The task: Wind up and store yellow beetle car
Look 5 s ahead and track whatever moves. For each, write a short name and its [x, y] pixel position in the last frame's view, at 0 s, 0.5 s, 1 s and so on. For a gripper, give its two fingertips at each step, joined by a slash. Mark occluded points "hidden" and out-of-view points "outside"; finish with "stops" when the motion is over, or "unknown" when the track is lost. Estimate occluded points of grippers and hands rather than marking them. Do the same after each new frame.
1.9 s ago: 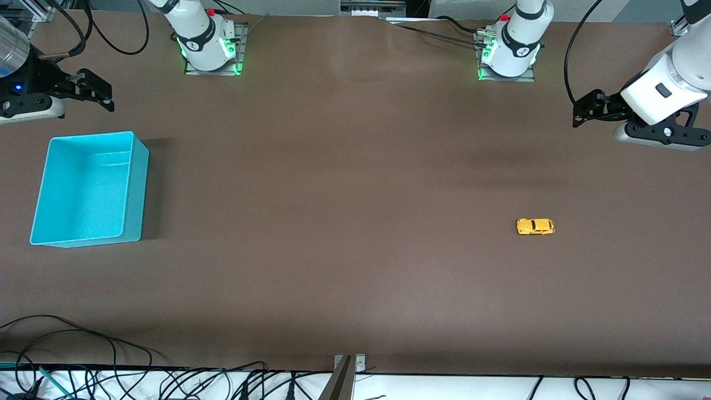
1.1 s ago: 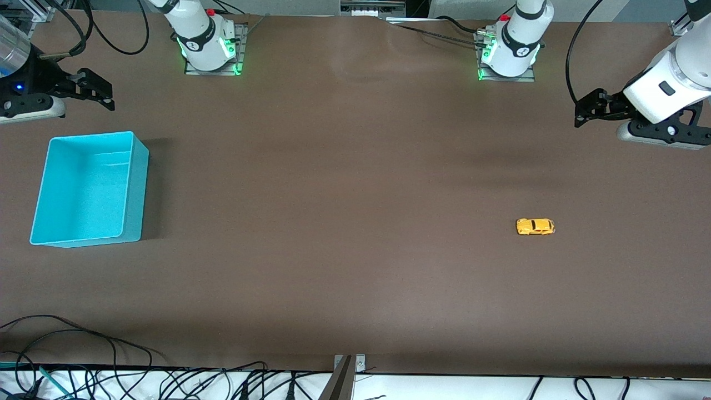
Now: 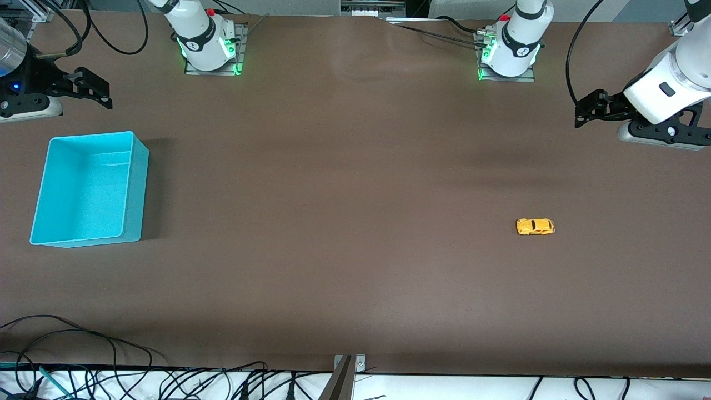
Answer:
robot's left gripper: [578, 123]/[622, 129] [579, 123]/[624, 129] [579, 123]/[624, 129] [579, 123]/[623, 128] [579, 123]/[623, 128] [579, 122]/[623, 129] [580, 125]/[623, 139] [601, 158]/[634, 188] [584, 185]/[605, 218] [553, 198]/[565, 229] [541, 207]/[549, 236]

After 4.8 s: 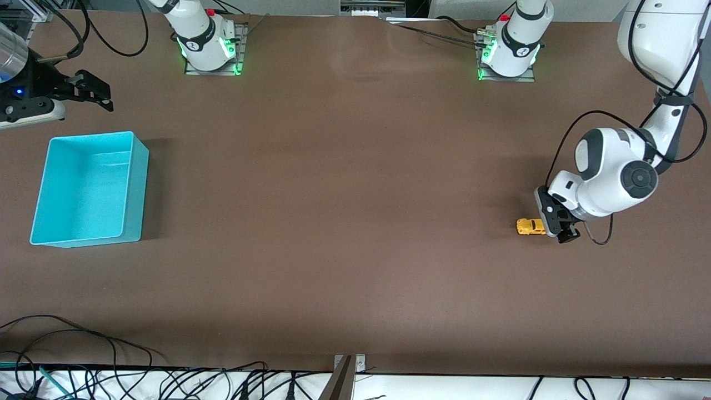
yellow beetle toy car: [535, 227] [535, 227] [535, 227] [535, 227] [543, 226] [570, 224] [587, 223] [592, 223] [587, 222] [480, 224] [296, 228]
robot's left gripper: [543, 205]/[553, 234] [538, 210]/[544, 238] [537, 218]/[540, 232] [537, 219]/[540, 231] [541, 219]/[544, 231] [571, 218]/[574, 230] [603, 216]/[606, 228] [608, 215]/[611, 228] [603, 205]/[608, 229] [609, 186]/[615, 217] [604, 188]/[614, 220]

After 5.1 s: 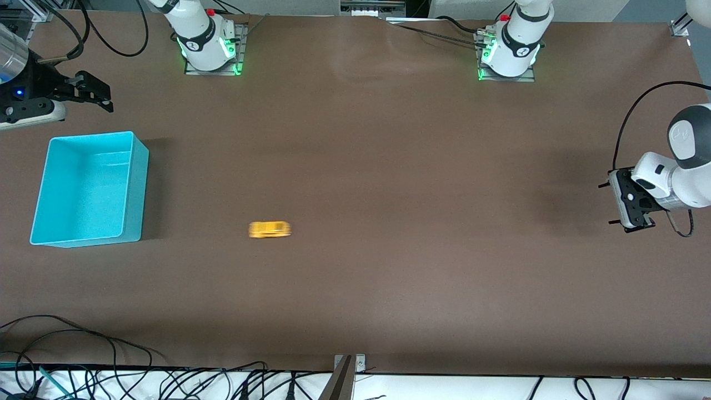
yellow beetle toy car: [269, 229] [228, 229] [187, 230] [168, 230] stops
robot's left gripper: [604, 188]/[613, 220] [603, 187]/[613, 220] [598, 188]/[612, 220] [577, 183]/[602, 212] [557, 172]/[591, 195] [564, 139]/[607, 154] [566, 126]/[610, 135] [570, 130]/[614, 139] [578, 134]/[622, 142] stops
robot's right gripper: [64, 117]/[109, 108] [64, 117]/[109, 108] [64, 117]/[109, 108] [68, 123]/[112, 115] [99, 161]/[137, 149] [132, 208]/[157, 181] [146, 220]/[160, 190] [156, 235]/[163, 207] [161, 244]/[165, 215] [166, 244]/[169, 218] [172, 238]/[173, 223]

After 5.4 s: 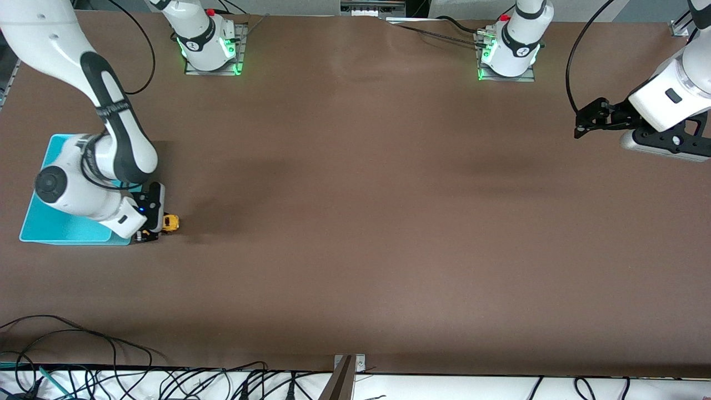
yellow beetle toy car: [160, 223] [132, 196] [93, 172] [85, 175] [92, 176] [91, 175] [96, 172] stops
robot's right gripper: [165, 232]/[166, 216] [138, 205]/[138, 188] [101, 180]/[97, 165] [94, 180]/[88, 168] [103, 180]/[96, 169] [100, 178]/[94, 167] [102, 172]/[95, 159] [93, 179]/[82, 156] [102, 188]/[96, 159] [112, 198]/[117, 165] [100, 193]/[119, 160]

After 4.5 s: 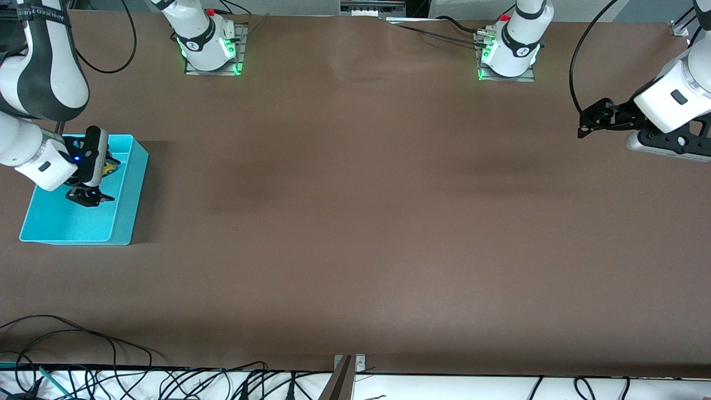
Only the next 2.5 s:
robot's right gripper: [112, 198]/[117, 165] [100, 193]/[119, 160] [108, 180]/[138, 154] [104, 162]/[144, 148] [93, 137]/[135, 126] [88, 122]/[131, 112]

